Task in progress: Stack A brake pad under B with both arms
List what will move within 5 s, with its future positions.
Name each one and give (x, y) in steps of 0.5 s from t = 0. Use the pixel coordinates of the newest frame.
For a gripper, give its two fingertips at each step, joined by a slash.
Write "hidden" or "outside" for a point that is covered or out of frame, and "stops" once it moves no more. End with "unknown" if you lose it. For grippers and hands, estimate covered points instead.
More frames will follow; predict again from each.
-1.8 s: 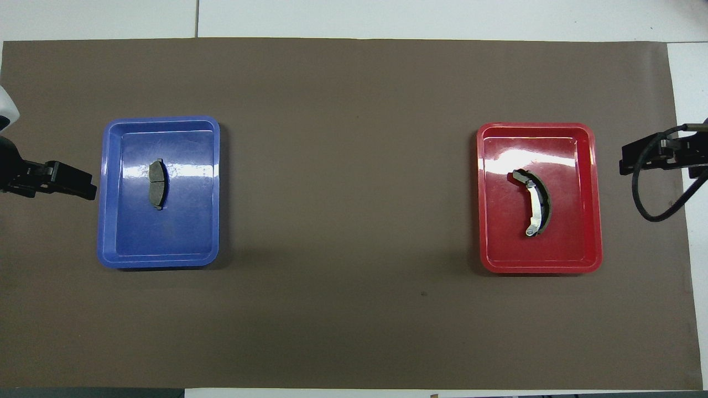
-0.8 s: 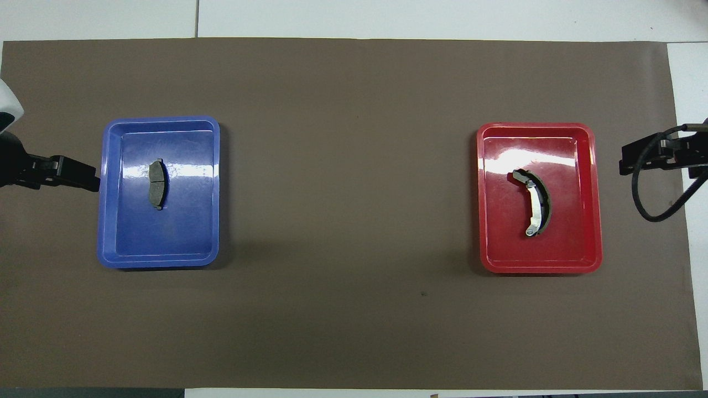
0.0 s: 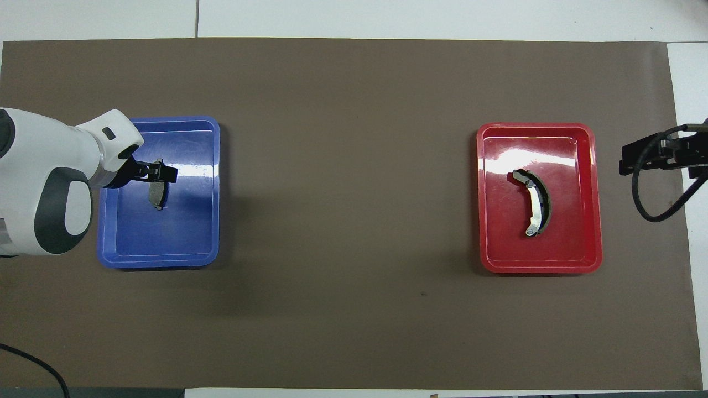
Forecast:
small flat grey brake pad: (157, 185) (157, 185) (157, 185) (157, 185) (155, 183) (184, 176) (273, 185) (322, 190) (334, 193) stops
long curved brake shoe: (534, 201) (534, 201) (534, 201) (534, 201) (534, 201) (534, 201) (536, 201) (543, 192) (553, 186) (508, 186) (450, 187)
robot's left gripper: (168, 173)/(127, 170) (170, 170)/(133, 166) (167, 175)/(131, 172) (170, 177)/(137, 174) (160, 185)/(144, 183) (188, 169)/(170, 168) (283, 176)/(265, 177) (329, 183)/(313, 184) (345, 187)/(326, 187) (325, 179)/(285, 180) (200, 170)/(159, 164)
robot's right gripper: (692, 170)/(626, 167) (647, 172)/(590, 169) (588, 182)/(543, 184) (573, 187)/(532, 190) (563, 193)/(525, 198) (562, 197)/(525, 203) (555, 198)/(528, 203) (553, 193)/(535, 196) (568, 183)/(549, 185) (552, 184)/(532, 185) (468, 190)/(449, 187)

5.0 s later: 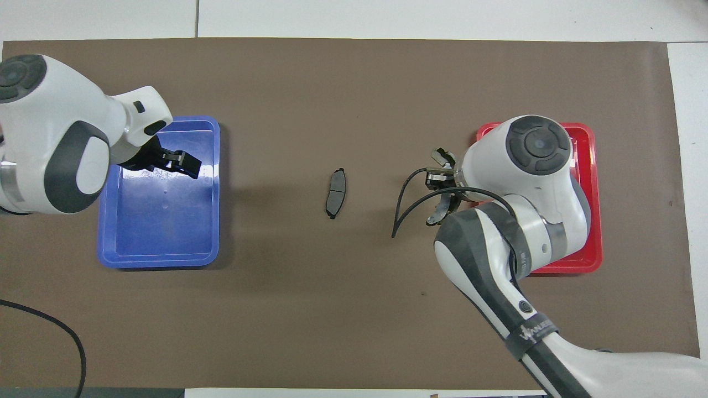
long curved brake shoe: (447, 187) hidden hidden hidden hidden hidden hidden (337, 190) stops
robot's left gripper: (194, 170)/(153, 164) (124, 186)/(79, 180) (89, 189)/(36, 180) (84, 181)/(30, 174) (85, 185)/(31, 180) (83, 182)/(28, 181) stops
robot's right gripper: (463, 190)/(444, 187) (386, 179)/(367, 175) (357, 187)/(339, 183) (355, 190)/(338, 186) (355, 193)/(338, 190) (355, 193)/(338, 189) (358, 193)/(335, 188) (400, 166)/(357, 155) (547, 134)/(493, 129) (670, 168)/(608, 161) (696, 199)/(631, 189)

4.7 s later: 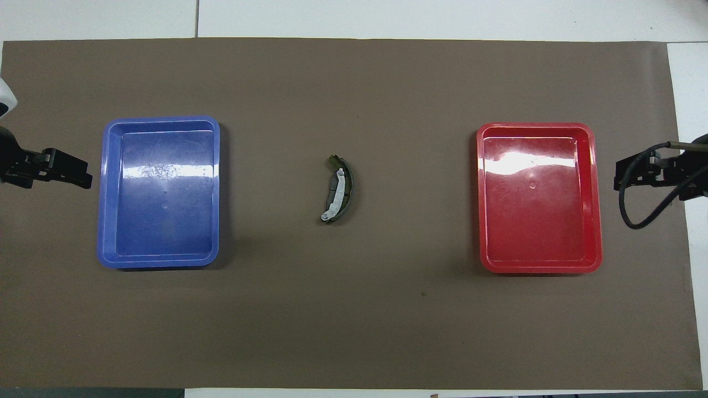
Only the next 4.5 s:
robot's right gripper: (683, 191)/(621, 182) (705, 196)/(638, 186) (706, 178)/(638, 174) (689, 170)/(620, 170) stops

